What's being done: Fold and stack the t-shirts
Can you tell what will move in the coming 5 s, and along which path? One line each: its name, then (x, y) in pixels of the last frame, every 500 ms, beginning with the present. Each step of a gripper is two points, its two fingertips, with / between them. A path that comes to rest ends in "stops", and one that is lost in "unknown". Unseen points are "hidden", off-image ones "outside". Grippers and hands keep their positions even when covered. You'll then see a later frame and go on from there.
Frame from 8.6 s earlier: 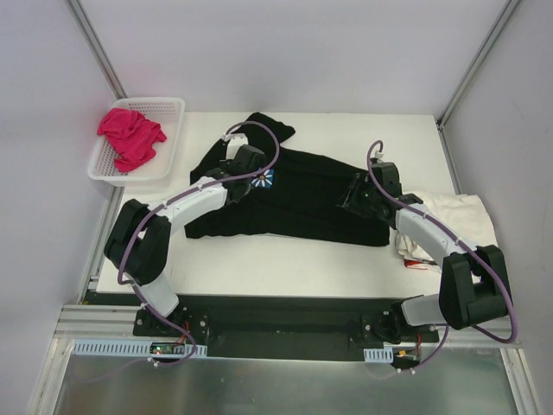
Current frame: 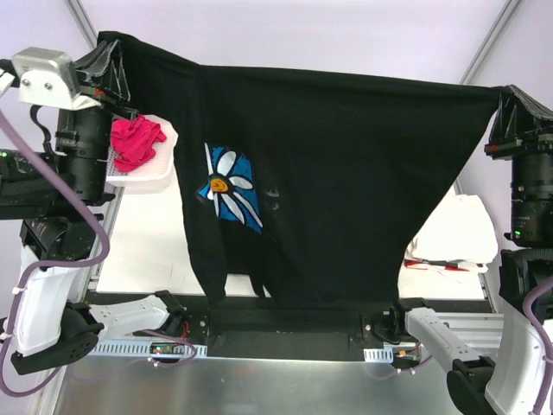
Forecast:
black t-shirt with daisy print: (302, 169) (303, 171) (303, 173) (303, 175) (304, 178) (304, 180) (304, 182) (304, 184) (305, 187) (305, 189) (305, 191)
robot's left gripper: (112, 35)/(114, 35) outside outside (66, 121)/(119, 127) (123, 121)/(170, 128) (207, 144)/(241, 147) (219, 148)/(252, 149) (225, 153)/(256, 154) stops
robot's right gripper: (510, 83)/(510, 83) (448, 40)/(448, 40) (435, 21)/(435, 21) (475, 132)/(501, 137) (452, 139)/(473, 143) (363, 146)/(376, 149) (345, 128)/(359, 130) (338, 140)/(350, 143) (332, 146)/(343, 150) (331, 144)/(339, 147) (336, 145)/(336, 145)

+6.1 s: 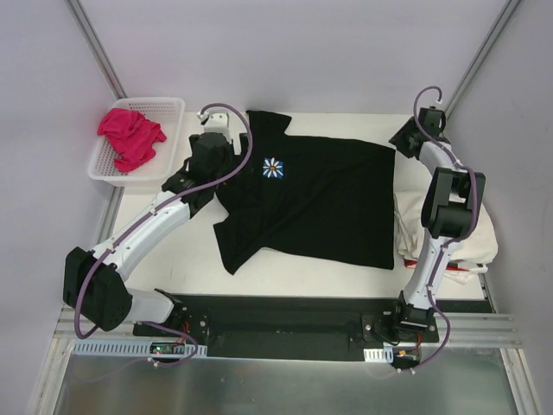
robot's left gripper: (216, 154)/(248, 155) (213, 210)/(240, 199) (209, 233)/(231, 214) (206, 231)/(224, 214) (209, 230)/(220, 219) (220, 221)/(221, 219) (218, 222)/(227, 214) (213, 230)/(227, 218) (227, 221)/(232, 218) (230, 220)/(231, 220) (205, 204)/(205, 203)
robot's right gripper: (392, 141)/(399, 147) (324, 141)/(331, 144) (326, 161)/(331, 164) (339, 153)/(344, 156) (340, 153)/(344, 156) (349, 146)/(352, 148) (354, 146)/(357, 148) (354, 149)/(356, 151) (359, 148)/(361, 150) stops

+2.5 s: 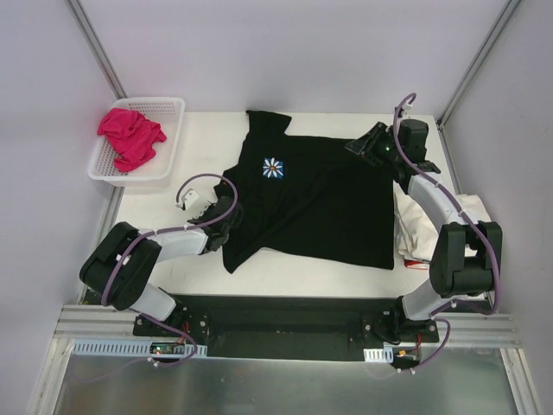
robot's left gripper: (219, 221)/(222, 218) (220, 221)/(225, 216) (212, 231)/(227, 219) (225, 222)/(233, 216) (230, 221)/(231, 220) (208, 207)/(209, 206) (191, 207)/(192, 207) (198, 227)/(198, 226) (204, 235)/(204, 234) (200, 232)/(200, 232) (198, 226)/(198, 226)
robot's right gripper: (347, 146)/(351, 148) (354, 146)/(357, 148) (354, 149)/(356, 151) (358, 148)/(360, 150) (361, 150)/(363, 152) (361, 150)/(362, 152) (354, 163)/(356, 165) (348, 194)/(353, 197) (288, 183)/(293, 185) (255, 186)/(259, 187) (267, 177)/(270, 179)

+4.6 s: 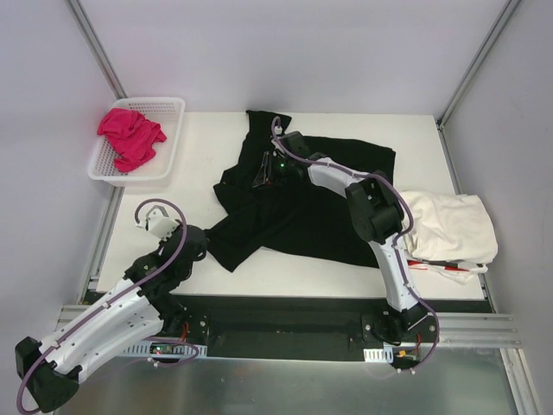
robot's left gripper: (199, 231)/(200, 230) (198, 226)/(198, 225) (197, 223)/(197, 222) (193, 195)/(194, 195) (190, 178)/(191, 177) (182, 174)/(182, 174) stops
robot's right gripper: (254, 186)/(259, 187) (272, 172)/(276, 175) (307, 150)/(310, 153) (327, 151)/(331, 156) (339, 151)/(343, 156) (344, 214)/(351, 217) (355, 254)/(365, 257) (357, 274)/(367, 278) (352, 275)/(362, 279) (348, 277)/(357, 282) (349, 278)/(358, 282)

